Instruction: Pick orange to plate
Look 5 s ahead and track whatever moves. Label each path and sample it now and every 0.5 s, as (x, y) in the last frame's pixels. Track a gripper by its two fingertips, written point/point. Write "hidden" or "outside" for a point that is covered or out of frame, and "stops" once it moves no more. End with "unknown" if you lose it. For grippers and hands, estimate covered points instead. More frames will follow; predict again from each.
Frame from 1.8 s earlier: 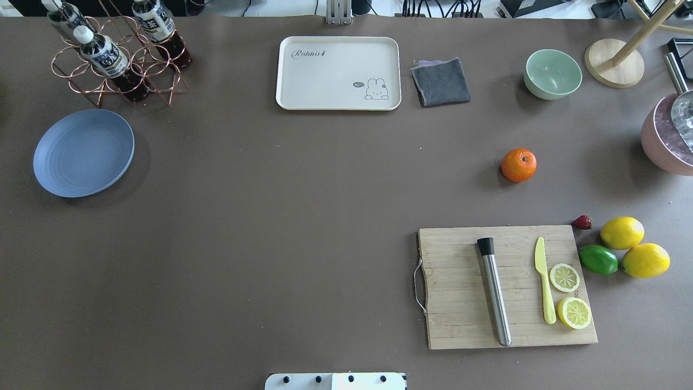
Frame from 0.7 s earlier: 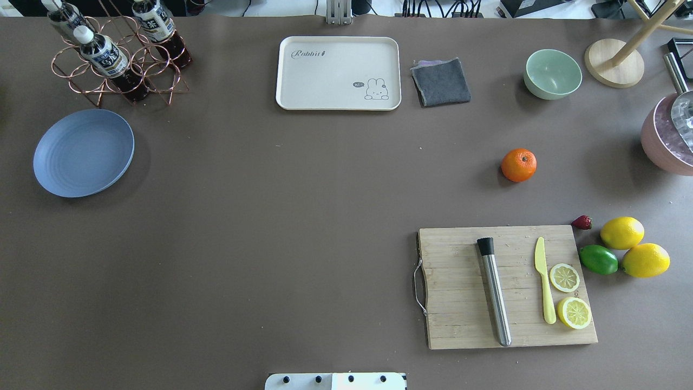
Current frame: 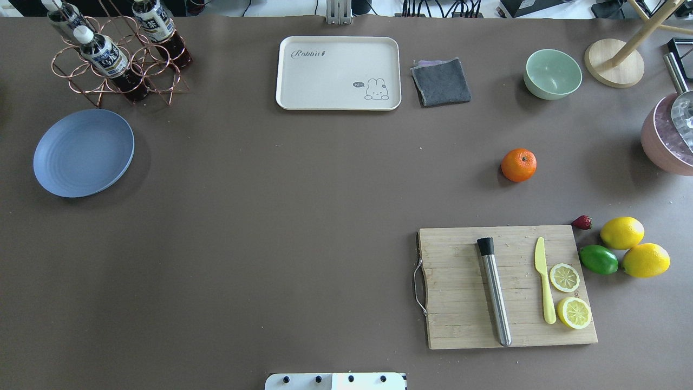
blue plate: (83, 153) (83, 153) (83, 153) (83, 153) (83, 153) (83, 153) (83, 153) (83, 153) (84, 162) (86, 173) (111, 144)
robot's left gripper: outside outside outside outside outside (8, 135)/(38, 145) (12, 146)/(38, 155) (21, 148)/(44, 156) (34, 153)/(48, 157) (49, 155)/(50, 155) (64, 137)/(65, 137)

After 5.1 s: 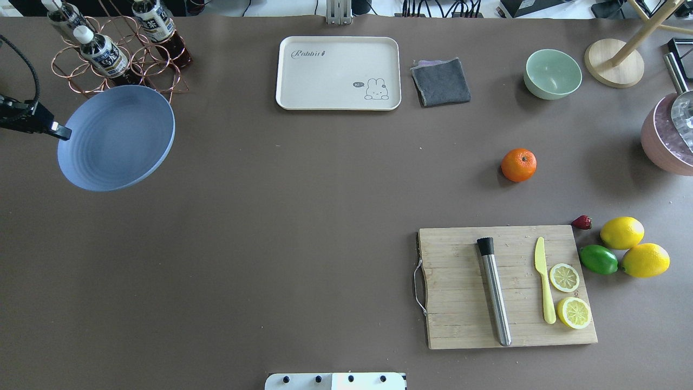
blue plate: (116, 138) (241, 170) (313, 187) (337, 191) stops
robot's left gripper: (72, 136)/(73, 136) (188, 169)/(189, 168) (268, 190)/(270, 190) (286, 189)/(289, 188) (251, 170)/(275, 168) (160, 136)/(196, 131) (31, 108)/(71, 113) outside outside stops
robot's right gripper: outside outside outside outside outside (641, 129)/(687, 127) (560, 136)/(603, 134) (533, 145)/(575, 143) (510, 154)/(547, 154) (502, 165)/(539, 165) (500, 168)/(534, 169)

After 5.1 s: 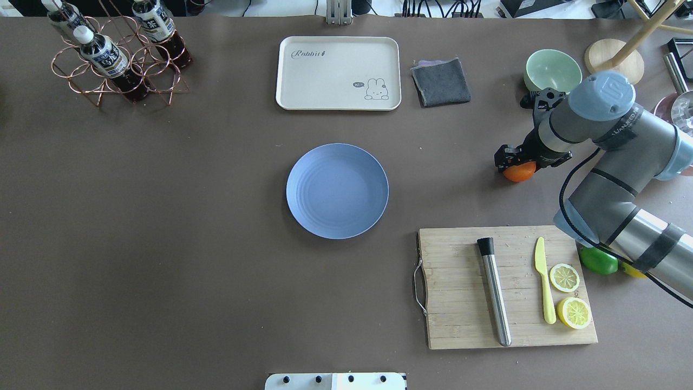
orange: (519, 165) (468, 164) (399, 173) (357, 186) (340, 193) stops
robot's right gripper: (500, 168)/(531, 168) (456, 162)/(484, 166) (376, 173)/(406, 181) (335, 185)/(363, 194) (326, 192)/(355, 201) (323, 184)/(360, 195) (374, 140)/(413, 150) (495, 104)/(536, 105) (638, 115)/(678, 107) outside outside

